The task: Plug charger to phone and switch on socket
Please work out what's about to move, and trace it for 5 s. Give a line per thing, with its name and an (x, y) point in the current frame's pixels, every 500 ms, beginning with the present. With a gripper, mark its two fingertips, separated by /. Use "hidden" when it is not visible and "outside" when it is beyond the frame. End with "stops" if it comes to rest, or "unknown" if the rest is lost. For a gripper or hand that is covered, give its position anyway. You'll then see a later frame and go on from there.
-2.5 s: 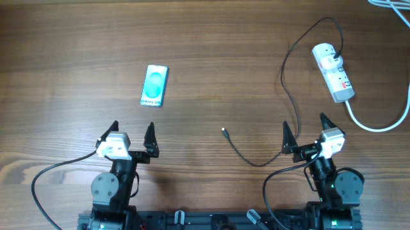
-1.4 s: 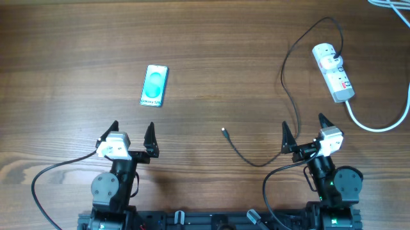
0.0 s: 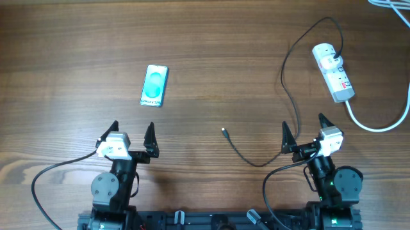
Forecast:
robot's left gripper: (118, 122)/(151, 123) (118, 122)/(151, 123) (118, 122)/(151, 123) (124, 113)/(158, 123) (106, 101)/(146, 107) (132, 79)/(166, 74) (155, 83)/(155, 83) (147, 82)/(156, 80) (137, 89)/(167, 81) (140, 88)/(169, 80) (141, 89)/(168, 83)

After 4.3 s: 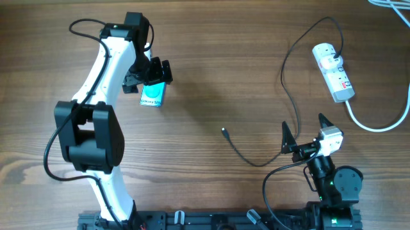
blue-screen smartphone: (154, 86) (154, 86) (155, 86) (156, 86) (156, 86) (156, 86) (163, 107) (167, 118) stops
robot's left gripper: (140, 91)/(169, 83) (143, 88)/(170, 81) (140, 94)/(167, 88) (147, 106)/(172, 99) (143, 96)/(169, 90) (143, 92)/(166, 87) (154, 102)/(173, 100) (155, 120)/(184, 119) (158, 117)/(183, 116) (158, 117)/(185, 114) (159, 119)/(182, 118)

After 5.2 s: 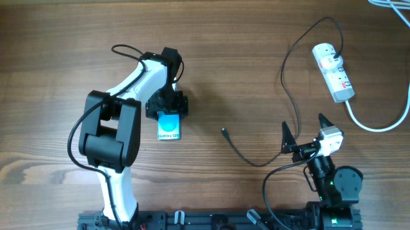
blue-screen smartphone: (168, 119) (172, 119) (175, 119) (178, 119) (179, 119) (181, 119) (181, 117) (185, 109) (183, 109) (184, 108) (190, 107)
robot's left gripper: (159, 119)/(183, 118) (160, 118)/(183, 117) (168, 121)/(192, 121) (169, 122)/(193, 121) (170, 120)/(191, 120) (172, 116)/(193, 116) (172, 117)/(194, 116) (175, 105)/(198, 104) (174, 108)/(193, 107) (179, 110)/(193, 100) (183, 109)/(196, 99)
robot's right gripper: (284, 122)/(318, 114) (284, 122)/(318, 114) (284, 122)/(318, 114) (284, 122)/(318, 114) (284, 122)/(318, 114) (284, 122)/(318, 114) (284, 122)/(318, 114) (284, 122)/(318, 114) (284, 122)/(318, 114) (282, 123)/(313, 114) (275, 98)/(302, 94)

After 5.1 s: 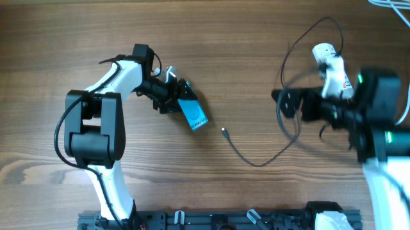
blue-screen smartphone: (190, 107) (196, 106) (196, 106) (196, 107) (196, 108) (189, 105) (179, 99) (179, 99) (181, 102) (185, 106) (188, 108)
robot's left gripper: (183, 109)/(196, 99) (183, 109)/(196, 99) (172, 101)/(198, 90) (182, 104)/(210, 97) (182, 109)/(207, 103) (180, 102)/(203, 103) (167, 98)/(190, 96) (169, 100)/(189, 98) (172, 100)/(191, 97) (177, 104)/(196, 98) (180, 106)/(198, 100)
robot's right gripper: (273, 91)/(299, 89) (226, 101)/(241, 100) (240, 100)/(265, 99) (248, 89)/(274, 90) (247, 77)/(272, 77) (246, 76)/(272, 76) (246, 76)/(272, 76) (246, 76)/(272, 76) (246, 76)/(272, 76) (230, 79)/(251, 81) (188, 113)/(206, 107)

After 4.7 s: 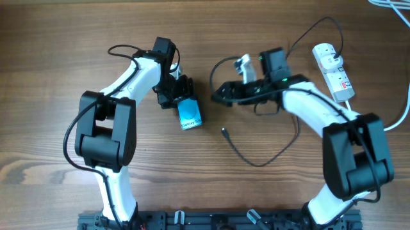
blue-screen smartphone: (188, 107) (188, 108) (186, 108) (189, 102) (188, 92) (185, 81) (183, 75) (183, 74) (180, 78) (175, 88) (171, 96)
robot's left gripper: (179, 106)/(197, 99) (180, 107)/(198, 100) (178, 107)/(202, 99) (181, 105)/(201, 95) (193, 77)/(193, 71) (190, 75)/(190, 69) (188, 74)/(188, 69) (188, 75)/(188, 68) (187, 70)/(187, 69) (187, 72)/(187, 71) (167, 102)/(167, 101)
robot's right gripper: (213, 96)/(231, 95) (182, 117)/(194, 114) (188, 115)/(190, 115) (190, 111)/(191, 112) (186, 91)/(186, 91) (186, 85)/(186, 85) (186, 84)/(186, 84) (185, 85)/(186, 85) (185, 82)/(185, 82) (190, 78)/(193, 85) (200, 99)/(210, 108)

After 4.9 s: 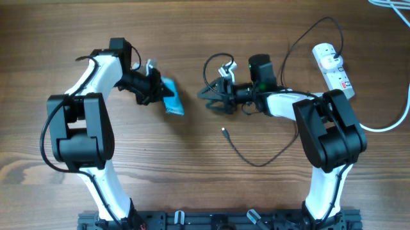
blue-screen smartphone: (171, 96) (171, 98) (171, 101) (174, 104) (176, 106) (176, 106) (176, 105) (184, 99) (189, 95) (184, 98) (186, 89)
robot's left gripper: (173, 96)/(174, 96) (158, 99)/(159, 98) (170, 98)/(170, 98) (173, 105)/(174, 105) (173, 107)/(176, 107) (173, 108)/(177, 107) (176, 108)/(176, 108) (192, 101)/(192, 100) (195, 94)/(195, 94) (189, 101)/(189, 101) (193, 90)/(193, 90)
robot's right gripper: (199, 96)/(205, 105) (200, 97)/(214, 102) (200, 97)/(214, 101) (200, 97)/(214, 102) (201, 97)/(215, 101) (201, 97)/(215, 101) (201, 97)/(215, 101) (201, 96)/(215, 101) (213, 101)/(213, 101) (205, 92)/(205, 92) (219, 80)/(219, 80)

